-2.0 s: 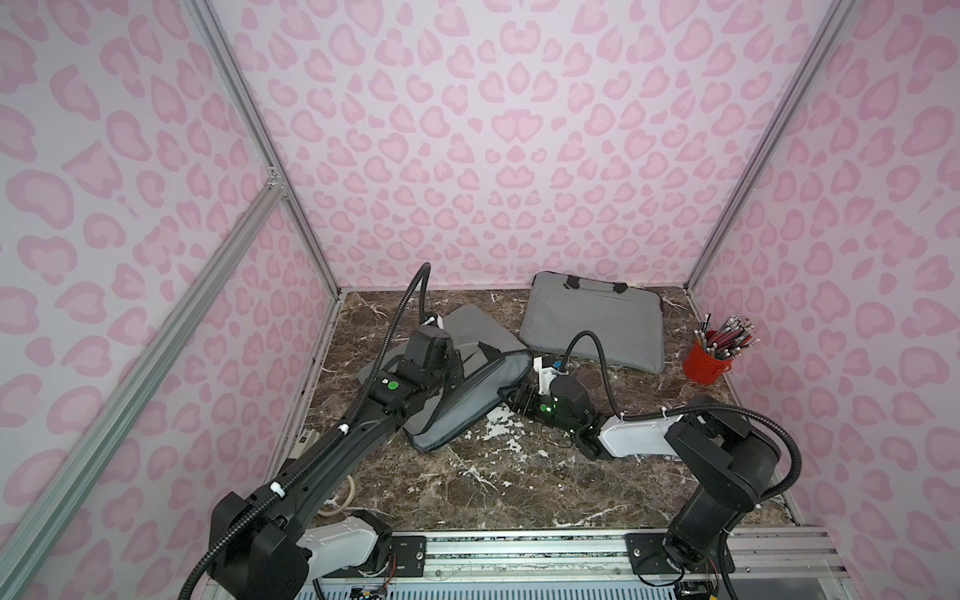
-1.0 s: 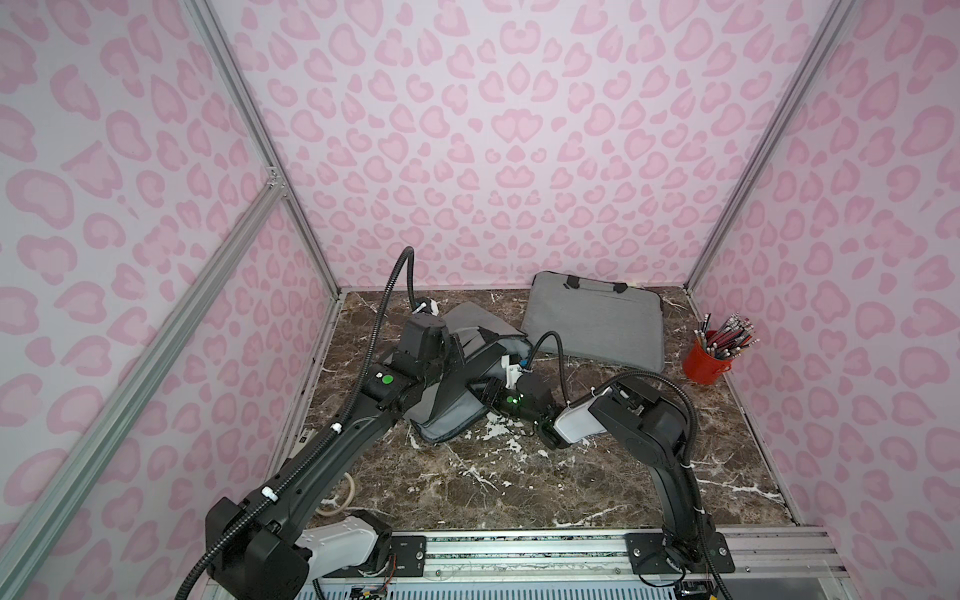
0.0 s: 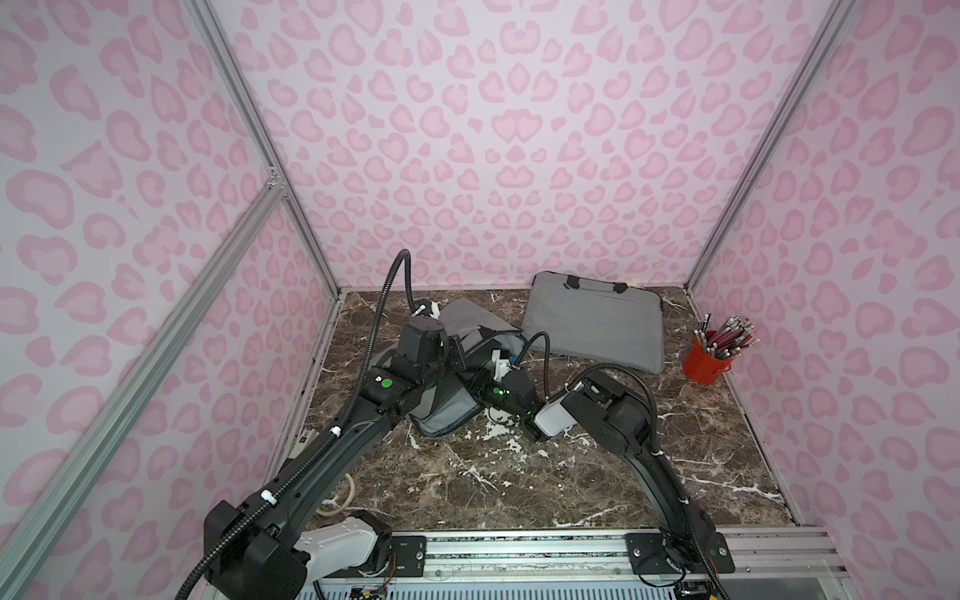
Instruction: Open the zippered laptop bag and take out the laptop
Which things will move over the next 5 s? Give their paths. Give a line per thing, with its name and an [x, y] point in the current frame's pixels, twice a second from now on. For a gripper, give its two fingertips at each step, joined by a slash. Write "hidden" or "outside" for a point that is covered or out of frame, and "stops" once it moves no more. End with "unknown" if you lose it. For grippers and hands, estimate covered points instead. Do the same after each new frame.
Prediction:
gray zippered laptop bag: [442, 363] [441, 359] [440, 358] [441, 361] [440, 365] [429, 362] [406, 357] [387, 352] stops
dark gray Apple laptop: hidden hidden hidden hidden [451, 372] [471, 380] [495, 381] [510, 376] [508, 371] [498, 364] [493, 357]
robot's left gripper: [457, 343]/[459, 343] [464, 347]/[465, 346] [468, 347]/[469, 346] [462, 346]/[463, 345] [444, 347]/[445, 346] [435, 343]/[437, 343] [418, 328]/[420, 328] [414, 318]/[415, 317] [414, 320]/[415, 320] [409, 323]/[420, 323] [397, 319]/[426, 316]
robot's right gripper: [456, 372]/[461, 380] [454, 366]/[457, 372] [449, 359]/[452, 363] [455, 363]/[456, 365] [470, 371]/[471, 373] [493, 381]/[494, 383] [522, 385]/[522, 387] [536, 379]/[537, 380] [533, 371]/[534, 372] [524, 357]/[525, 358] [518, 346]/[519, 348]

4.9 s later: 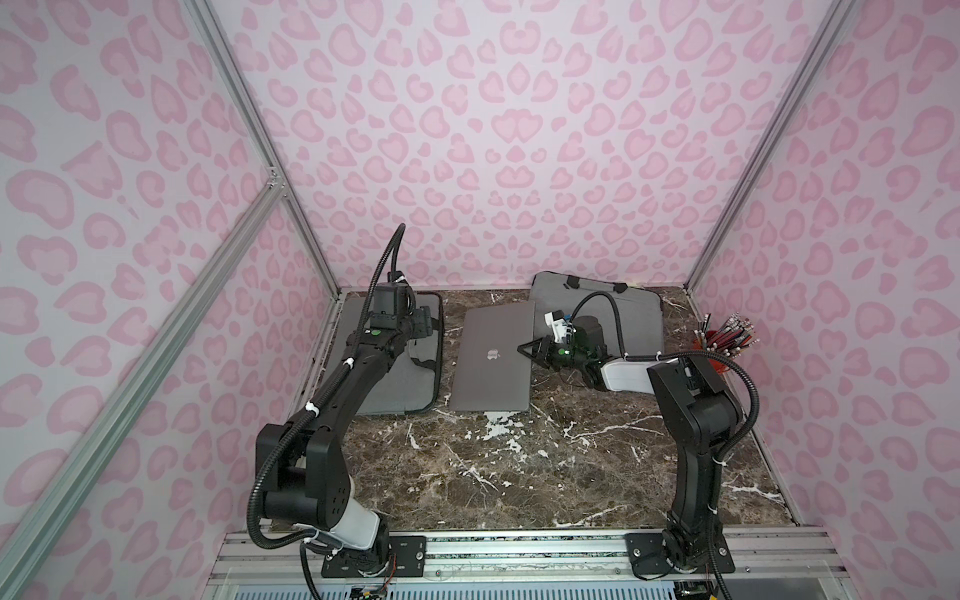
robot's left gripper: [397, 318]/[426, 315] [409, 348]/[432, 343] [438, 381]/[454, 378] [445, 385]/[460, 382] [445, 384]/[460, 381] [445, 384]/[460, 382] [446, 384]/[460, 381] [446, 378]/[461, 375] [444, 375]/[462, 371] [461, 374]/[479, 371] [468, 372]/[486, 370]
robot's right gripper: [519, 348]/[521, 350] [512, 343]/[514, 344] [500, 337]/[502, 339] [508, 333]/[509, 335] [503, 332]/[505, 333] [508, 338]/[513, 342] [514, 337]/[523, 342] [522, 330]/[534, 332] [546, 327]/[566, 326] [602, 334]/[621, 336] [609, 345]/[624, 347]

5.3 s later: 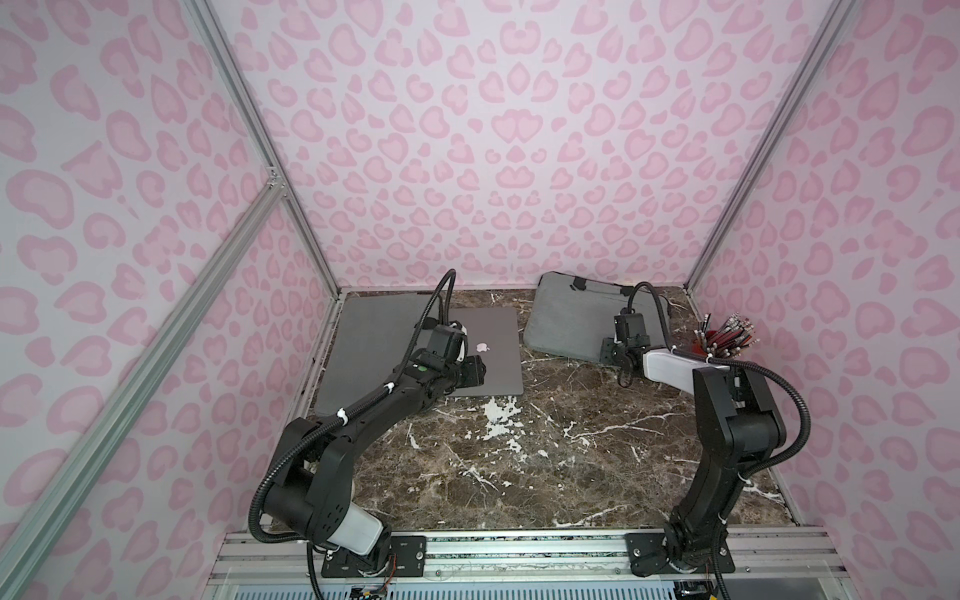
gray laptop bag with black straps: [597, 322] [602, 343] [602, 343] [601, 343] [597, 345] [587, 353] [575, 366] [576, 366] [578, 364] [580, 360] [582, 357]
robot's left gripper: [468, 372]/[486, 370] [476, 371]/[494, 369] [489, 372]/[507, 372] [491, 372]/[509, 372] [491, 371]/[509, 371] [490, 371]/[508, 371] [488, 375]/[506, 375] [519, 412]/[537, 419] [534, 406]/[550, 413] [528, 393]/[543, 400] [550, 406]/[566, 423]
robot's right gripper: [604, 353]/[618, 356] [580, 379]/[593, 381] [624, 401]/[646, 410] [621, 406]/[633, 412] [610, 405]/[611, 405] [570, 422]/[571, 422] [536, 417]/[549, 419] [622, 401]/[643, 412] [634, 420]/[650, 430] [620, 427]/[634, 434] [619, 433]/[635, 441]

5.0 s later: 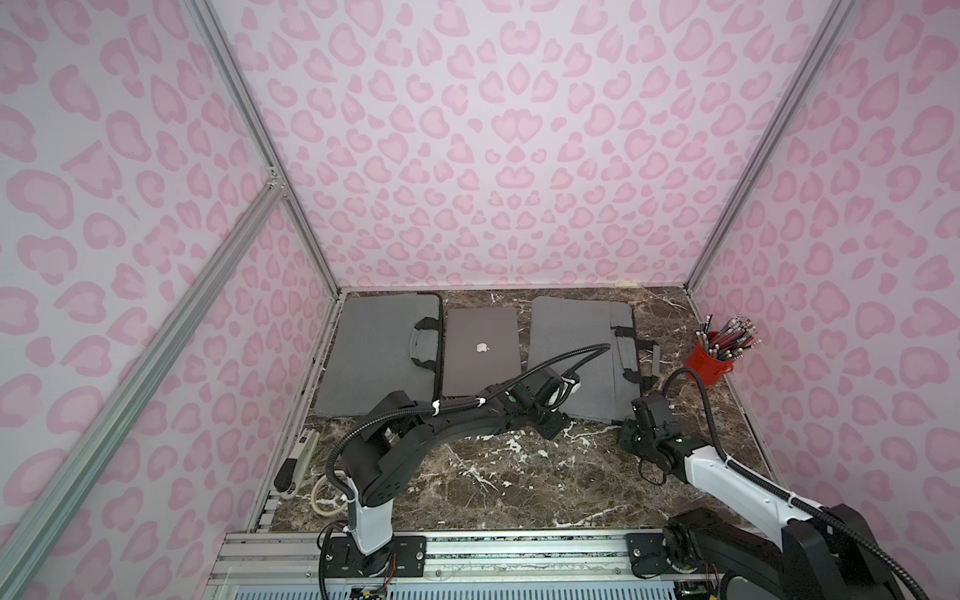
robot's left gripper: [550, 406]/[566, 423] [553, 406]/[568, 425] [550, 402]/[561, 417] [546, 402]/[551, 410] [550, 402]/[557, 415] [552, 400]/[552, 401] [545, 394]/[546, 395] [544, 400]/[545, 402] [543, 391]/[553, 416] [582, 406]/[591, 431] [586, 407]/[595, 427]
robot's right gripper: [619, 433]/[635, 441] [622, 427]/[635, 433] [630, 430]/[631, 430] [629, 428]/[630, 428] [627, 428]/[628, 428] [624, 426]/[625, 426] [629, 421]/[630, 421] [636, 414]/[637, 414] [639, 409]/[640, 409] [627, 415]/[628, 416] [624, 418]/[625, 418]

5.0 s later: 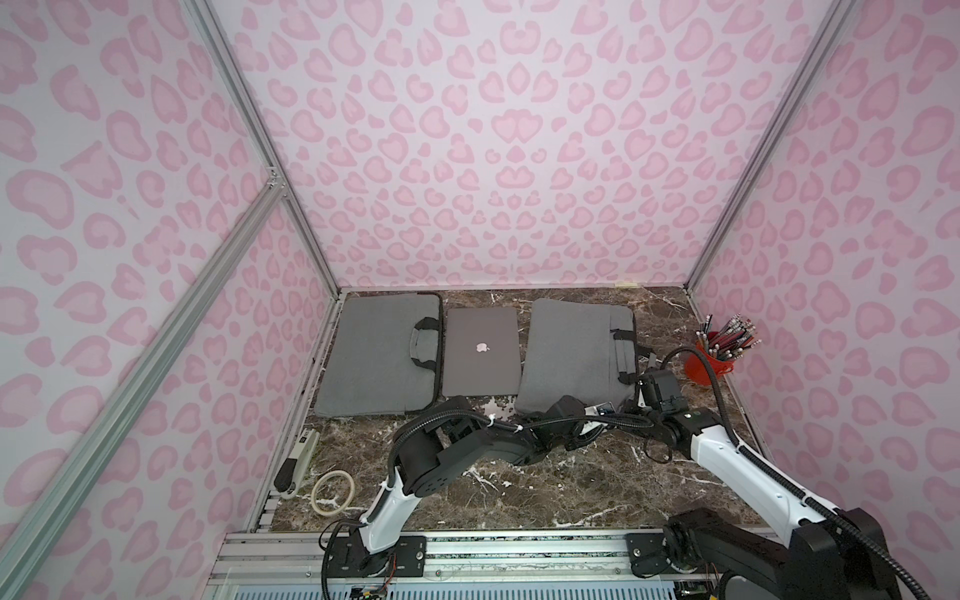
gray laptop bag with black straps: [578, 357] [571, 352] [559, 351] [552, 351] [547, 348] [551, 348] [553, 354] [556, 357] [557, 356] [551, 355] [549, 355]
robot's left gripper: [586, 407]/[595, 427] [586, 405]/[587, 407] [567, 401]/[567, 403] [552, 402]/[552, 404] [543, 396]/[544, 398] [538, 391]/[544, 412] [569, 413]/[575, 435] [574, 415]/[578, 428] [571, 417]/[572, 420] [558, 415]/[558, 417] [553, 415]/[553, 417]
robot's right gripper: [624, 418]/[625, 418] [625, 412]/[626, 412] [613, 410]/[614, 410] [603, 416]/[604, 417] [597, 411]/[598, 411] [595, 411]/[596, 411] [590, 423]/[591, 423] [593, 436]/[594, 436] [591, 434]/[591, 434] [588, 429]/[588, 429] [589, 426]/[590, 426]

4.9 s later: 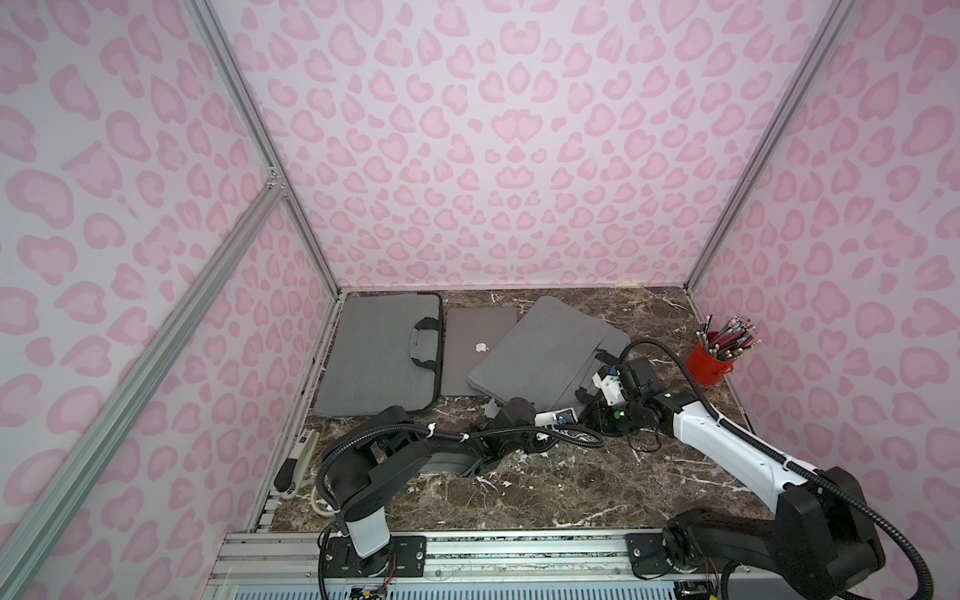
gray laptop bag with black straps: [549, 355] [547, 355] [542, 352] [538, 350] [535, 349] stops
robot's left gripper: [553, 415]/[554, 417] [552, 415]/[552, 417] [541, 411]/[542, 413] [530, 407]/[531, 409] [529, 403]/[530, 405] [523, 400]/[524, 402] [523, 402]/[523, 404] [523, 403]/[524, 405] [522, 404]/[523, 406] [523, 402]/[524, 404] [515, 396]/[516, 398]
robot's right gripper: [589, 427]/[590, 427] [591, 424]/[592, 424] [602, 422]/[603, 422] [604, 423]/[610, 424] [580, 411]/[592, 414] [562, 426]/[574, 423] [552, 421]/[564, 415] [547, 422]/[558, 415] [548, 416]/[550, 415] [554, 415]/[555, 415] [556, 411]/[556, 410]

